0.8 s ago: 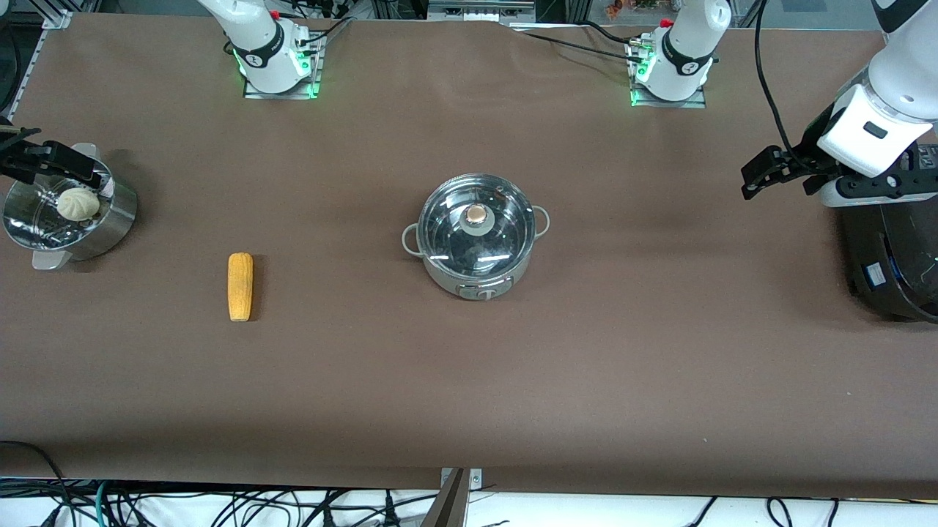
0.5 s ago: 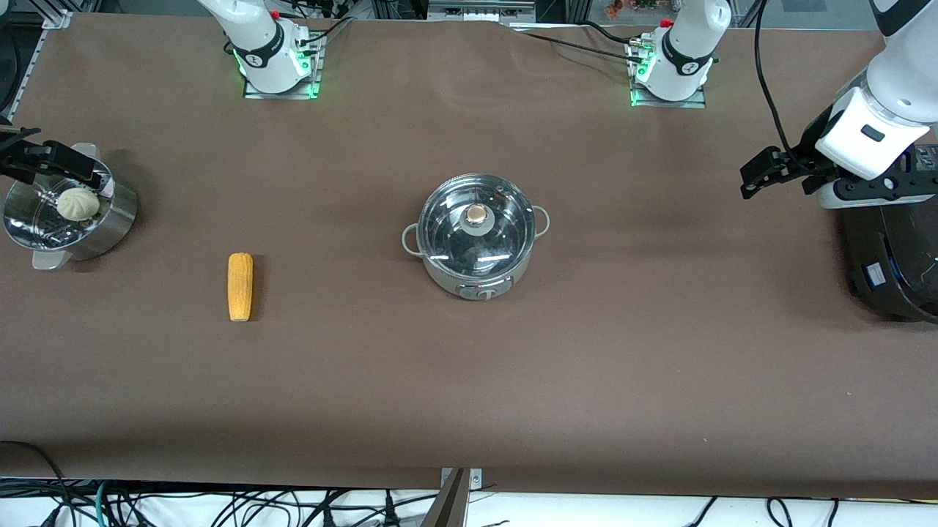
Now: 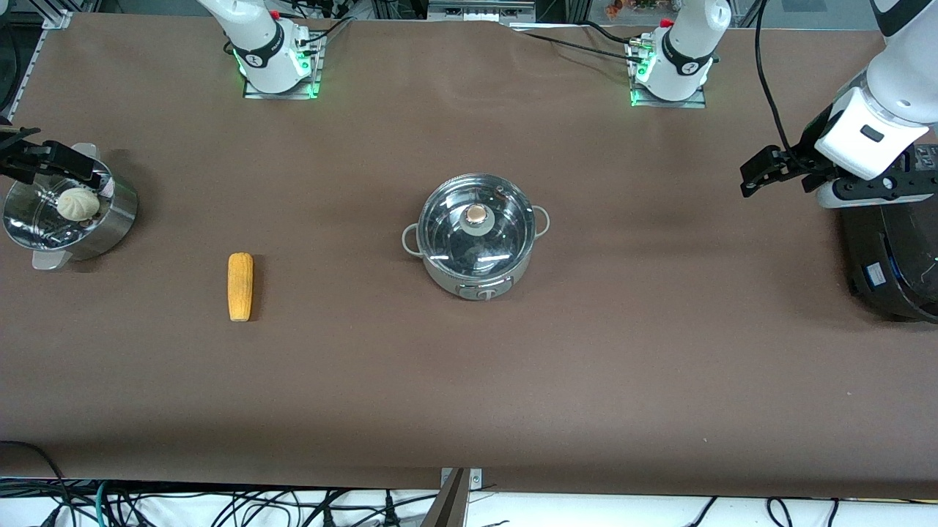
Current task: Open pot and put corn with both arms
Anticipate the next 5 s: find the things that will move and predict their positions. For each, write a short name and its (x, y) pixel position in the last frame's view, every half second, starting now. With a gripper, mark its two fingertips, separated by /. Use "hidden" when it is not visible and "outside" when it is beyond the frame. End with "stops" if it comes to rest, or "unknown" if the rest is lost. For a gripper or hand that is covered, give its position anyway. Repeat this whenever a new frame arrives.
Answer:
yellow corn cob: (240, 287) (240, 287) (240, 287) (240, 287) (240, 287) (240, 287) (241, 286) (242, 283) (314, 239) (467, 216) (477, 231)
glass pot lid with knob: (475, 224) (475, 224) (475, 224) (475, 224) (475, 224) (475, 224) (479, 225) (488, 227) (626, 212) (744, 263) (708, 267)
robot's left gripper: (745, 191)/(802, 187) (737, 195)/(793, 191) (719, 195)/(775, 193) (546, 192)/(599, 196) (454, 214)/(499, 218) (453, 214)/(497, 219) (457, 214)/(488, 218) (475, 213)/(499, 215) (616, 199)/(645, 203) (750, 255)/(773, 265) (685, 256)/(706, 266)
robot's right gripper: (35, 179)/(95, 183) (35, 179)/(95, 183) (35, 179)/(95, 183) (43, 188)/(102, 191) (148, 266)/(194, 265) (202, 294)/(240, 294) (221, 293)/(253, 293) (235, 288)/(252, 288) (299, 248)/(314, 249) (461, 221)/(476, 222) (467, 238)/(480, 239)

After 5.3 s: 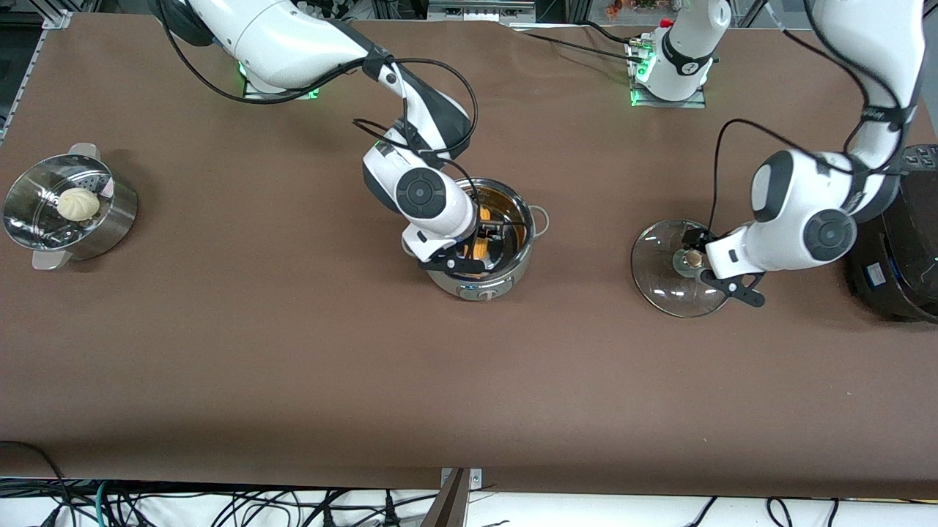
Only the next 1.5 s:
robot's left gripper: (688, 247)/(724, 264) (706, 190)/(761, 208) (750, 196)/(813, 201) (757, 197)/(821, 201)
robot's right gripper: (461, 234)/(489, 236) (387, 224)/(435, 229) (153, 246)/(204, 252) (27, 189)/(84, 204)

